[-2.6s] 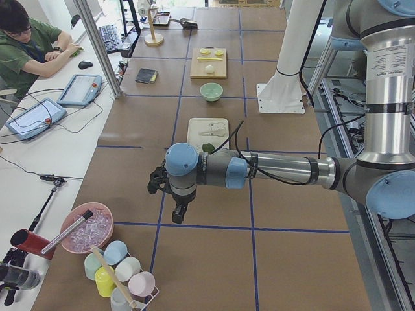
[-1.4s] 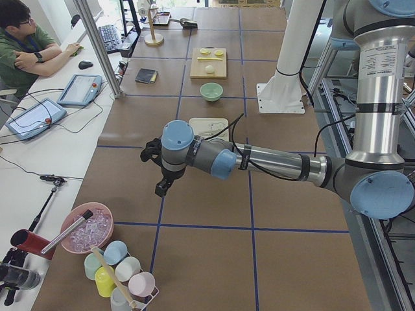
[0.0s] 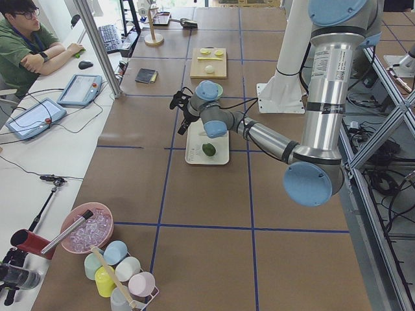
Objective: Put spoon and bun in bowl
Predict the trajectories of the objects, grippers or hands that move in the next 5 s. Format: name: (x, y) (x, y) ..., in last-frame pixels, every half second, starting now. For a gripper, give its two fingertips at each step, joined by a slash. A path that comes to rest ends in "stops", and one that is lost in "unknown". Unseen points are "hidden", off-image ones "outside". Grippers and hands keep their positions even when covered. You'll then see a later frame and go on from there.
white spoon: (213, 132) (213, 132) (213, 132) (213, 132) (213, 132) (213, 131) (213, 131) (213, 124) (211, 111) (210, 105) (209, 98)
robot's left gripper: (181, 133)/(189, 119) (196, 135)/(199, 122) (203, 133)/(203, 123) (203, 135)/(204, 126) (204, 137)/(204, 128) (205, 137)/(205, 128) (206, 134)/(206, 132) (205, 127)/(205, 124) (202, 111)/(201, 109) (202, 100)/(200, 97) (206, 96)/(204, 94)

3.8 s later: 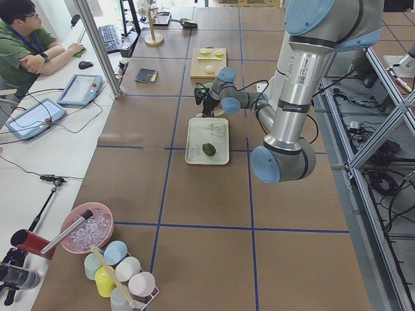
white spoon: (211, 113) (210, 107) (209, 100) (209, 95) hidden hidden hidden (208, 95) stops
robot's left gripper: (203, 117)/(203, 115) (200, 101)/(199, 99) (206, 97)/(204, 95) (208, 98)/(203, 90) (199, 99)/(199, 87) (166, 114)/(176, 104) (145, 169)/(161, 155) (174, 221)/(185, 200) (180, 226)/(190, 204) stops
robot's right gripper: (197, 9)/(195, 5) (197, 9)/(195, 5) (197, 9)/(195, 5) (197, 9)/(195, 5) (196, 7)/(194, 3) (196, 11)/(193, 7) (196, 23)/(193, 19) (199, 39)/(196, 34) (207, 62)/(205, 55) (211, 76)/(210, 68) (211, 77)/(210, 73)

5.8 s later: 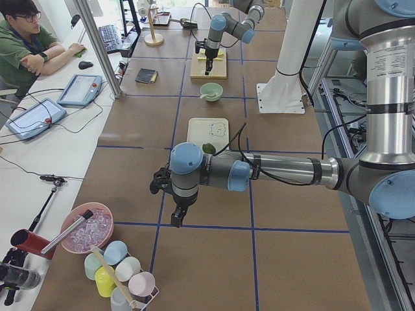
round white bun: (207, 70) (209, 78) (211, 86) (211, 88) stops
robot's left gripper: (179, 223)/(190, 202) (179, 223)/(190, 202) (179, 222)/(190, 201) (179, 222)/(190, 201) (179, 222)/(190, 201) (184, 226)/(194, 204) (192, 219)/(199, 197) (190, 216)/(197, 193) (188, 217)/(197, 194) (189, 221)/(197, 198) (187, 223)/(195, 200)
robot's right gripper: (208, 79)/(208, 78) (210, 90)/(210, 89) (212, 95)/(211, 89) (212, 94)/(211, 85) (206, 88)/(206, 79) (188, 60)/(186, 53) (181, 29)/(178, 23) (193, 15)/(191, 9) (204, 10)/(204, 4) (206, 10)/(206, 4) (206, 11)/(206, 6)

